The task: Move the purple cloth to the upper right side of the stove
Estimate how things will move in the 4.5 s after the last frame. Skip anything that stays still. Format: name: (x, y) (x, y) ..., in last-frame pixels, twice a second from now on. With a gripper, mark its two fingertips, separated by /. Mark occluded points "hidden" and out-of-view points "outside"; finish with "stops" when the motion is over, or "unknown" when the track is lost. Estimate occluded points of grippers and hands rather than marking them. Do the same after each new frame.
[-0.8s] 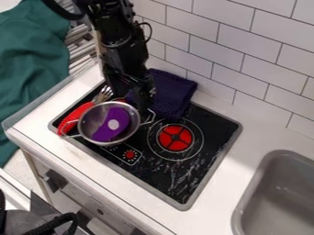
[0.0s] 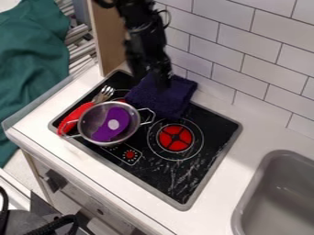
purple cloth: (162, 92) (162, 92) (162, 92) (162, 96) (166, 105) (186, 117) (201, 124) stops
black robot gripper: (138, 80)/(163, 91) (149, 80)/(174, 90) (160, 81)/(184, 89) (160, 88)/(183, 100) (165, 98)/(188, 113) (197, 111)/(220, 130) (223, 112)/(246, 135) (220, 86)/(245, 110) (216, 86)/(246, 108) (215, 97)/(248, 116)

